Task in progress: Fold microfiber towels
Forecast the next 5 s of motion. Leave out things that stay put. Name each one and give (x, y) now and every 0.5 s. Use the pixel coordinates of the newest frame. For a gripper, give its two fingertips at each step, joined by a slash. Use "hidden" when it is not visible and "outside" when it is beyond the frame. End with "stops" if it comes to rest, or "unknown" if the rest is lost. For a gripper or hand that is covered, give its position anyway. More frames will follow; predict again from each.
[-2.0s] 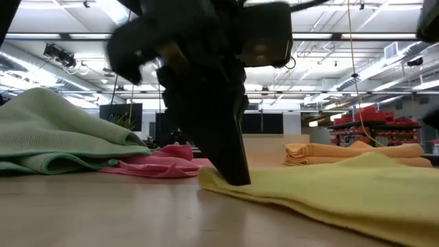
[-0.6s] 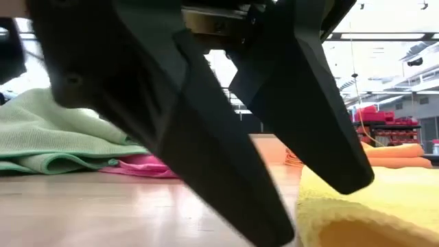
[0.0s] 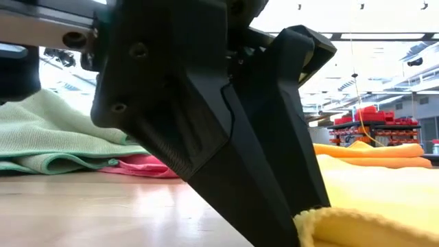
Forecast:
yellow towel: (384, 200) (384, 200) (398, 134) (392, 99) (385, 151) (383, 161) (381, 174) (381, 177) (379, 178) (378, 179) (376, 180)
robot's left gripper: (316, 224)/(287, 246) outside (333, 106)/(333, 106) outside (301, 111)/(301, 111) (301, 138)/(302, 138) (301, 136)/(306, 134) (323, 123)/(333, 117) (326, 167)/(327, 167) (321, 112)/(324, 109) outside

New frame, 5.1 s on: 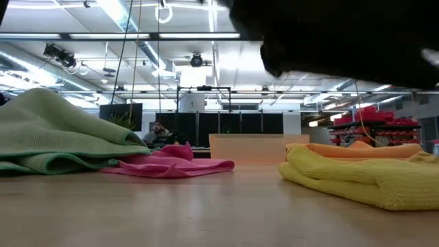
yellow towel: (376, 180) (376, 180) (379, 181) (388, 127) (353, 94) (327, 104) (325, 112) (318, 117) (320, 119) (326, 123) (332, 127)
robot's left gripper: (434, 85)/outside (380, 176)/(429, 188) (361, 202)/(384, 214) (376, 66)/(377, 65) (314, 62)/(314, 62) (296, 80)/(297, 80) (295, 86)/(295, 86) (289, 91)/(289, 91) (284, 96)/(285, 97) (281, 103)/(282, 103) (291, 103)/(291, 104)
robot's right gripper: outside outside outside outside (379, 60)/(379, 60) (360, 76)/(360, 76) (351, 76)/(351, 76) (350, 94)/(350, 94) (345, 88)/(345, 88) (349, 101)/(349, 101) (367, 114)/(367, 114)

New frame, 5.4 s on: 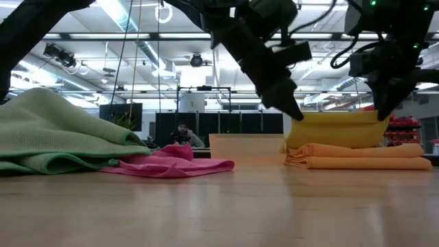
yellow towel: (336, 130) (344, 135) (351, 140) (354, 141) (352, 141) (350, 141) (349, 142) stops
robot's left gripper: (301, 118)/(301, 118) (306, 122)/(306, 122) (306, 126)/(312, 128) (300, 121)/(304, 120) (301, 147)/(302, 147) (299, 146)/(299, 146) (298, 138)/(299, 139) (284, 132)/(284, 132) (275, 114)/(275, 114) (203, 88)/(203, 88) (105, 115)/(102, 116)
robot's right gripper: (385, 119)/(385, 119) (409, 120)/(405, 120) (408, 113)/(386, 112) (385, 108)/(384, 108) (382, 149)/(382, 149) (353, 133)/(353, 133) (356, 150)/(356, 150) (349, 125)/(349, 125) (322, 77)/(322, 77) (325, 70)/(325, 70) (270, 82)/(271, 84)

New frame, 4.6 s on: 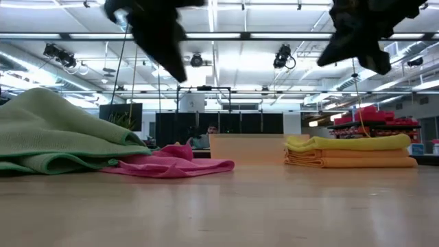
pink towel: (165, 163) (165, 163) (165, 163) (179, 157) (193, 151) (209, 131) (205, 132) (200, 140) (204, 143) (204, 143) (216, 123)
light green towel: (55, 137) (55, 137) (55, 137) (71, 141) (88, 144) (129, 152) (145, 156) stops
robot's left gripper: (181, 80)/(181, 80) (107, 125)/(101, 126) (179, 137)/(169, 146) (189, 144)/(185, 149) (220, 65)/(220, 65) outside (170, 49)/(170, 49) (160, 82)/(160, 82) (161, 90)/(161, 90) (161, 90)/(161, 90) (168, 83)/(168, 83)
robot's right gripper: (316, 63)/(316, 64) (257, 87)/(260, 91) (213, 98)/(223, 102) (224, 110)/(233, 112) (243, 98)/(251, 105) outside/(302, 23) (246, 46)/(248, 59) (159, 118)/(169, 115) (167, 144)/(175, 137) (172, 141)/(173, 140) (230, 64)/(231, 64)

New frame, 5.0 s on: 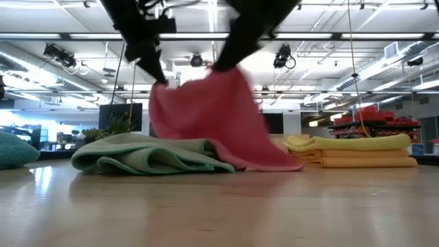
pink towel: (216, 123) (273, 62) (313, 77) (325, 133) (327, 170) (331, 175) (330, 178) (327, 180) (323, 182) (318, 181) (312, 178)
light green towel: (148, 155) (150, 155) (150, 155) (150, 155) (150, 155) (150, 155) (139, 155) (120, 155) (101, 155) (97, 155) (97, 155)
robot's left gripper: (168, 83)/(168, 83) outside outside (180, 125)/(180, 125) (172, 112)/(165, 108) (219, 123)/(220, 123) (170, 169)/(170, 169) (209, 100)/(209, 100) (254, 160)/(254, 160) (233, 167)/(233, 167) (245, 108)/(245, 108)
robot's right gripper: (230, 64)/(231, 64) outside outside outside outside outside outside outside outside outside (438, 171)/(431, 170)

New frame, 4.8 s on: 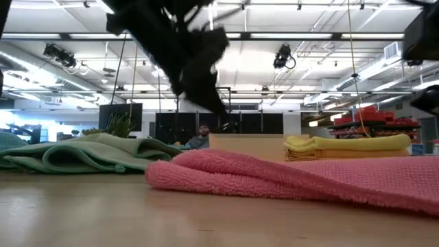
pink towel: (312, 178) (312, 178) (339, 182) (350, 184) (350, 184) (350, 185) (337, 190) (321, 194) (309, 189) (295, 181) (285, 178)
robot's left gripper: (229, 115)/(230, 115) (245, 158)/(246, 158) (241, 166)/(241, 167) (279, 65)/(278, 64) (273, 138)/(273, 139) (253, 183)/(253, 184) (193, 192)/(193, 192) (180, 170)/(180, 170) (191, 178)/(191, 179) (195, 155)/(195, 155) (160, 134)/(149, 136)
robot's right gripper: outside (428, 168)/(427, 168) outside (416, 152)/(416, 152) (318, 148)/(318, 148) (295, 171)/(295, 171) (318, 174)/(318, 174) (314, 131)/(314, 131) outside outside outside

